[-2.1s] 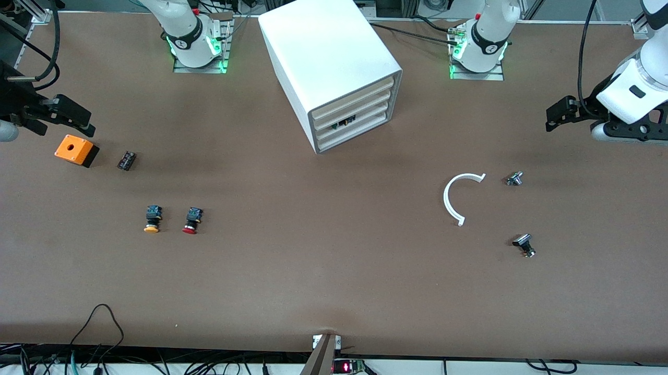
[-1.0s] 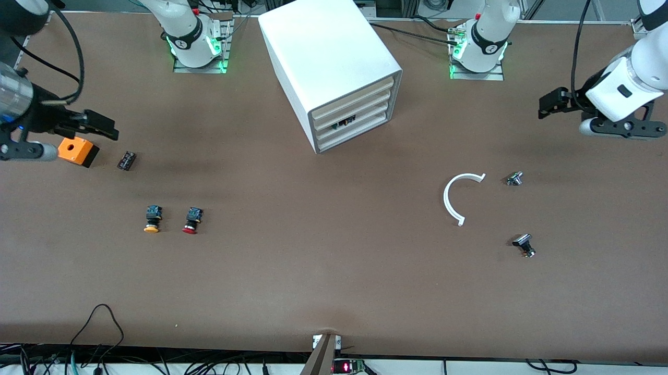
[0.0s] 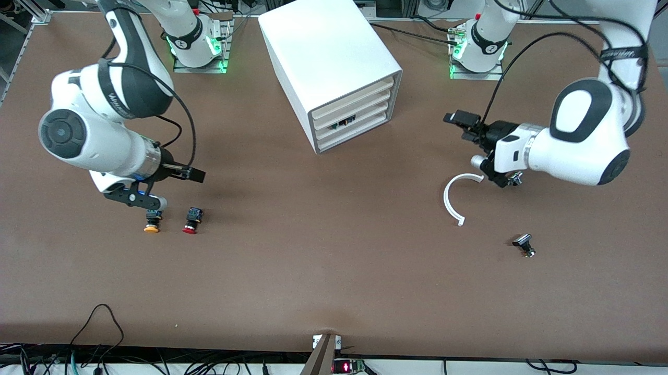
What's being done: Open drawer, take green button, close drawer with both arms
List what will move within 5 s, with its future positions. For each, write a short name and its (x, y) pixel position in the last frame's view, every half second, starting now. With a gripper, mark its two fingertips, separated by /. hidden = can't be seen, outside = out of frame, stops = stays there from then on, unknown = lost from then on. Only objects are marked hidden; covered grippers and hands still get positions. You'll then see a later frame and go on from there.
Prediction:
green push button: (343, 122) (343, 122) (343, 122) (343, 122) (343, 122) (345, 124) (362, 148) (371, 160) stops
white drawer: (340, 103) (340, 103) (340, 103) (340, 103) (340, 103) (341, 105) (356, 126) (364, 137) stops
robot's left gripper: (446, 117)/(463, 133) (412, 131)/(419, 147) (387, 130)/(388, 145) (369, 119)/(369, 129) (363, 111)/(363, 117) (364, 116)/(364, 118) (382, 142)/(382, 144) (390, 151)/(390, 152) (402, 154)/(405, 164) (428, 149)/(441, 159) (451, 152)/(475, 157)
robot's right gripper: (167, 170)/(199, 178) (192, 169)/(222, 180) (204, 167)/(233, 180) (227, 165)/(253, 180) (247, 164)/(271, 183) (275, 168)/(297, 190) (299, 170)/(319, 194) (334, 167)/(352, 191) (358, 157)/(378, 177) (363, 152)/(383, 171) (366, 153)/(382, 168)

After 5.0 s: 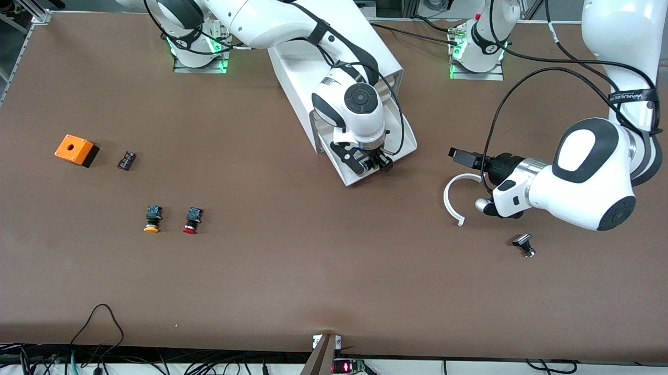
green push button: (371, 162) (366, 165) (358, 168) (314, 186) (259, 208) (238, 212) (230, 214) stops
white drawer: (365, 139) (365, 139) (365, 139) (365, 139) (365, 139) (365, 139) (364, 136) (356, 126) (345, 111) (341, 105) (341, 104)
robot's left gripper: (451, 152)/(475, 157) (466, 159)/(501, 166) (473, 175)/(510, 181) (456, 190)/(490, 189) (412, 189)/(440, 181) (385, 191)/(409, 180) (372, 181)/(395, 171) (362, 166)/(385, 155) (350, 150)/(374, 140) (346, 141)/(370, 132) (343, 137)/(367, 128)
robot's right gripper: (366, 153)/(382, 168) (371, 158)/(380, 166) (354, 165)/(364, 173) (300, 184)/(313, 188) (254, 201)/(267, 201) (229, 211)/(241, 210) (219, 214)/(234, 211) (190, 220)/(217, 218) (132, 215)/(165, 213) (92, 178)/(130, 179) (70, 145)/(113, 147)

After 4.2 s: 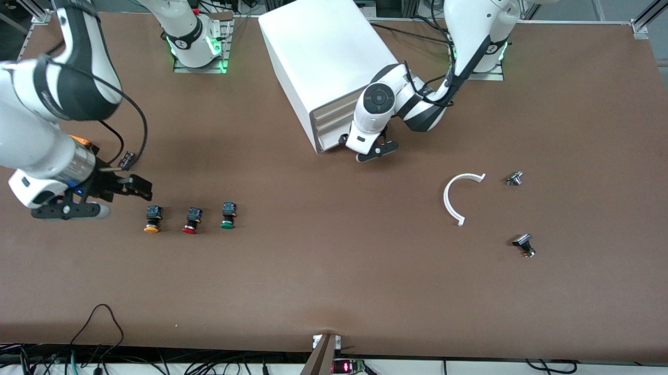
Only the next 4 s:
robot's left gripper: (347, 145)/(371, 136) (344, 139)/(368, 130) (343, 137)/(367, 129) (354, 150)/(379, 140) (405, 166)/(435, 158) (453, 165)/(491, 162) (529, 153)/(571, 158) (535, 141)/(577, 145) (540, 138)/(581, 142)
robot's right gripper: (112, 198)/(148, 197) (77, 162)/(118, 163) (66, 139)/(109, 140) (49, 138)/(93, 141) stops

